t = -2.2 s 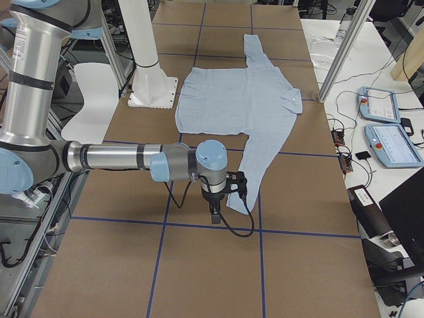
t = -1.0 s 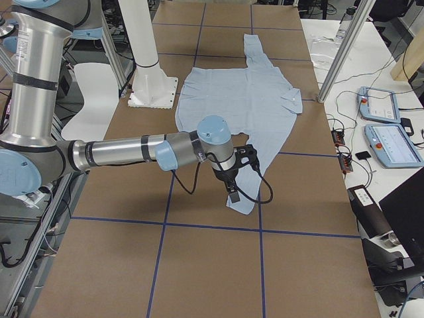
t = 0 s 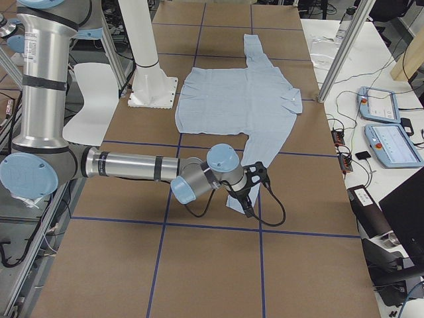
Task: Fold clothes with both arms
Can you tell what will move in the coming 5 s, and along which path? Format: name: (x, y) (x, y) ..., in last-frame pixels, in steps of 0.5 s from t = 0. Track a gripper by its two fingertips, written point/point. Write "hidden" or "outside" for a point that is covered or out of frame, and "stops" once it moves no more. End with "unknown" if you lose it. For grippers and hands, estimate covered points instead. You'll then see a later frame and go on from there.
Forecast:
robot's right gripper: (248, 193)/(253, 213) (246, 195)/(250, 213) (251, 201)/(254, 214) (250, 204)/(253, 214) (249, 209)/(250, 215) (253, 205)/(253, 205) (264, 178)/(264, 178) (275, 128)/(275, 128) (274, 89)/(274, 89) (275, 71)/(275, 71) (270, 72)/(270, 72)

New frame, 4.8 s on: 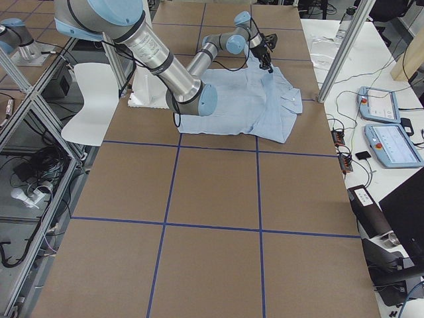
robot's left gripper: outside outside outside outside outside outside outside/(244, 4) (248, 12)/(244, 17) (248, 26)/(247, 29) (248, 33)/(248, 35) (246, 34)/(246, 36)
robot's right gripper: (272, 73)/(272, 73) (268, 68)/(268, 68) (262, 63)/(262, 63) (262, 68)/(262, 69) (265, 57)/(263, 65) (273, 60)/(272, 71) (276, 74)/(277, 86) (274, 92)/(279, 107) (271, 101)/(277, 117) stops

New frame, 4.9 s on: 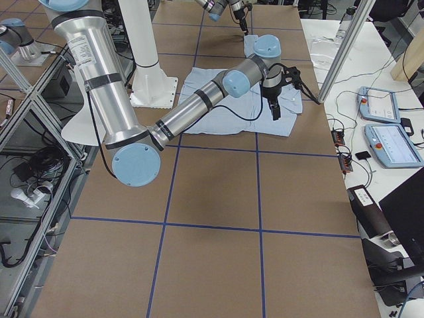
robot's left gripper: (247, 34)/(246, 36) (246, 34)/(245, 36) (245, 35)/(244, 37) (245, 36)/(245, 37) (246, 35)/(246, 35) (253, 33)/(253, 33) (266, 44)/(266, 44) (261, 67)/(261, 67) (255, 81)/(255, 81) (250, 92)/(250, 92) (243, 101)/(243, 101)

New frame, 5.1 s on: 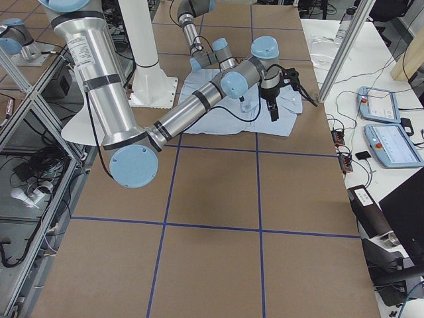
robot's left gripper: (242, 101)/(242, 102) (240, 99)/(238, 101) (234, 76)/(230, 80) (223, 59)/(219, 63) (208, 59)/(205, 63) (197, 65)/(195, 69) (195, 69)/(195, 70) (194, 71)/(194, 72) stops
robot's right gripper: (269, 103)/(274, 120) (267, 101)/(270, 118) (251, 94)/(250, 109) (225, 98)/(222, 112) (211, 104)/(208, 118) (210, 105)/(208, 119) (210, 105)/(207, 119) (210, 105)/(207, 119) (210, 105)/(207, 119) (209, 108)/(206, 122) (200, 116)/(197, 130)

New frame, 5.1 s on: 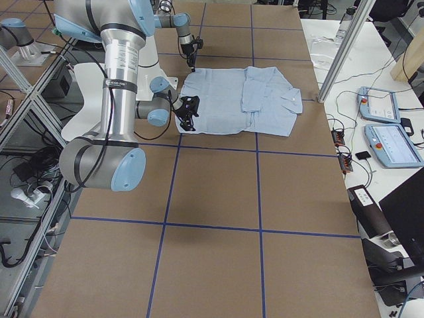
robot's left gripper: (194, 73)/(194, 73) (195, 73)/(195, 73) (196, 72)/(196, 72) (196, 72)/(196, 72) (196, 72)/(196, 72) (196, 72)/(196, 72) (197, 72)/(197, 72) (196, 70)/(196, 70) (191, 55)/(191, 55) (190, 42)/(190, 42) (221, 43)/(221, 43)
robot's right gripper: (198, 117)/(195, 130) (189, 126)/(187, 134) (185, 128)/(183, 135) (184, 129)/(182, 135) (184, 131)/(182, 136) (184, 130)/(183, 134) (184, 130)/(184, 130) (185, 127)/(185, 127) (177, 115)/(177, 115) (177, 95)/(177, 95) (205, 90)/(205, 90)

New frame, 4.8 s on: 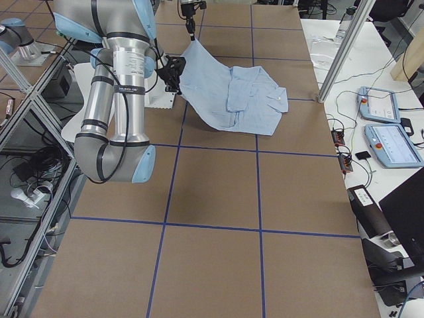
light blue shirt: (233, 93) (242, 96) (251, 98) stops
robot's left gripper: (207, 43)/(207, 43) (240, 38)/(240, 38) (257, 47)/(257, 48) (264, 59)/(264, 59) (265, 59)/(265, 59) (266, 61)/(266, 61) (266, 58)/(264, 62) (258, 50)/(254, 57) (243, 59)/(239, 65) (235, 67)/(233, 71) (232, 71)/(232, 71)
robot's right gripper: (193, 92)/(193, 92) (226, 87)/(226, 88) (251, 94)/(251, 94) (263, 116)/(263, 116) (267, 121)/(267, 121) (268, 121)/(268, 121) (272, 116)/(272, 124) (271, 110)/(271, 122) (268, 106)/(268, 120) stops

